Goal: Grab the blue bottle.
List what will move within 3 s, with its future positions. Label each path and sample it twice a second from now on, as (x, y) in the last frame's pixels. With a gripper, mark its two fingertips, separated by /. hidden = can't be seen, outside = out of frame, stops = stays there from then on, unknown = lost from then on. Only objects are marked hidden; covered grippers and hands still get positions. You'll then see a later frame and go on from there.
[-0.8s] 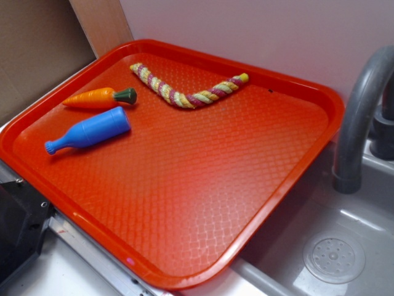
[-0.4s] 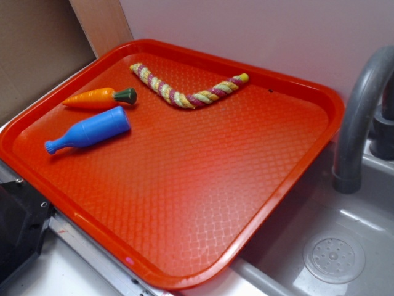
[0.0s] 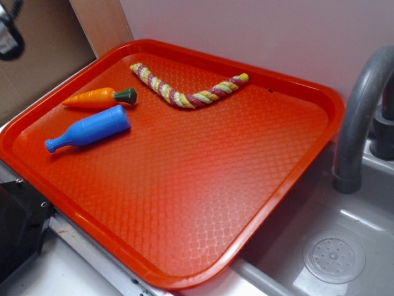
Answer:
blue plastic bottle: (94, 128) (94, 128) (94, 128) (94, 128) (94, 129) (91, 102) (72, 41)
robot's right gripper: (6, 15)/(22, 37) (63, 60)/(73, 83) (74, 88)/(86, 115) (80, 114)/(91, 144) (85, 121)/(94, 149) (85, 121)/(93, 143) (70, 44)/(86, 62)

